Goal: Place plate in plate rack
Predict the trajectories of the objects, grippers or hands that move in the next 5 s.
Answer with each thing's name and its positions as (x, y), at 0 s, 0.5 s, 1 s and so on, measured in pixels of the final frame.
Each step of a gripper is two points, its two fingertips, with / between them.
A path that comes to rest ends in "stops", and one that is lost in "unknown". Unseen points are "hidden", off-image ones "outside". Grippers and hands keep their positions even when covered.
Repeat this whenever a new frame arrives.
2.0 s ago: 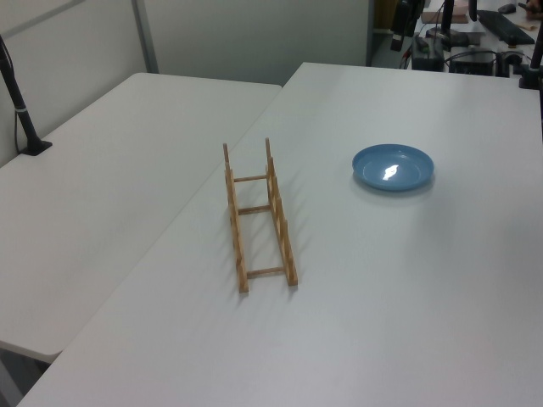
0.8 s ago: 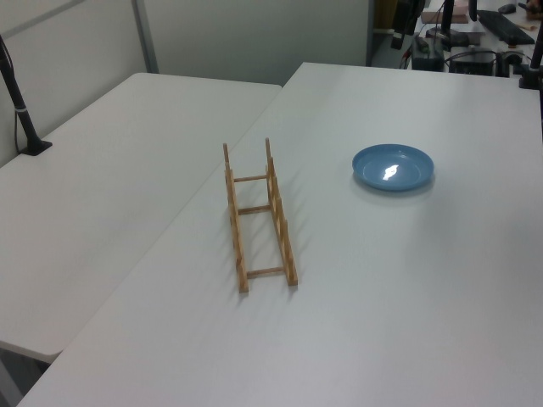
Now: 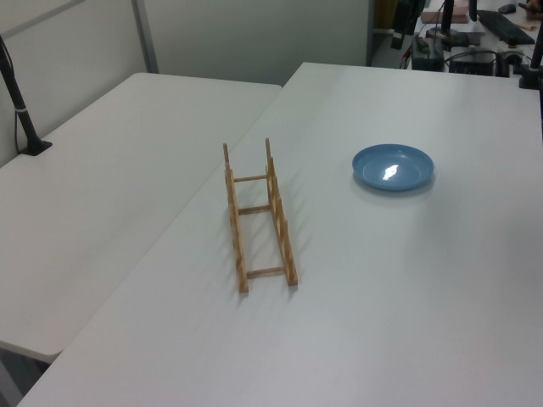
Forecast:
gripper: (407, 35)/(395, 48) (407, 35)/(395, 48) (406, 35)/(396, 48) (417, 33)/(413, 47) (434, 56)/(431, 70) (431, 92)/(427, 107) (421, 120)/(409, 134) (418, 135)/(405, 148) (413, 146)/(405, 155) (408, 149)/(406, 151) (404, 144)/(403, 144)

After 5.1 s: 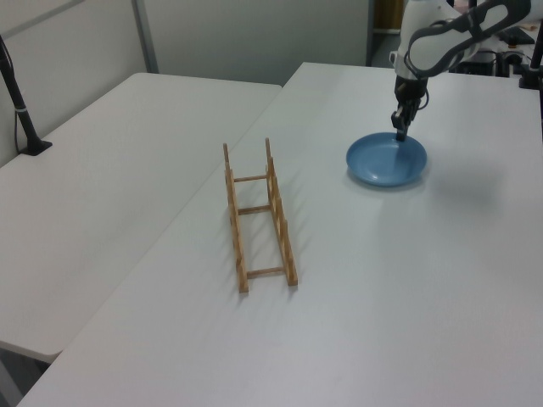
blue plate: (386, 159) (364, 122) (328, 67) (292, 57) (272, 73) (259, 90) (244, 103) (237, 109) (236, 112) (237, 116) (238, 117)
gripper: (401, 139)/(400, 140) (381, 100)/(381, 101) (353, 45)/(352, 45) (326, 37)/(324, 38) (310, 50)/(308, 51) (297, 69)/(295, 70) (281, 80)/(280, 81) (276, 87)/(274, 88) (274, 90)/(272, 91) stops

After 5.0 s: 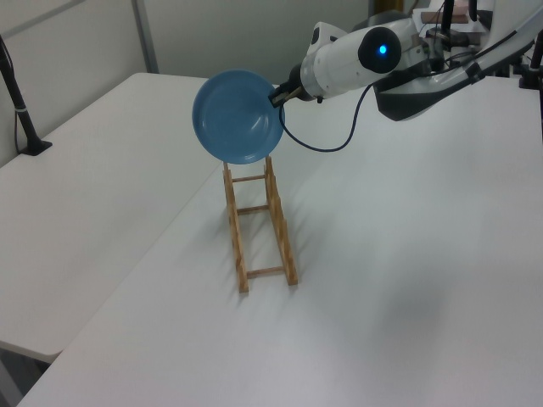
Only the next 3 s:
blue plate: (238, 117) (239, 116) (242, 124) (245, 138) (248, 147) stops
gripper: (275, 94)/(273, 95) (275, 91)/(274, 92) (277, 99)/(276, 100) (282, 106)/(273, 113) (294, 92)/(265, 112) (312, 63)/(277, 72) (364, 53)/(332, 66)

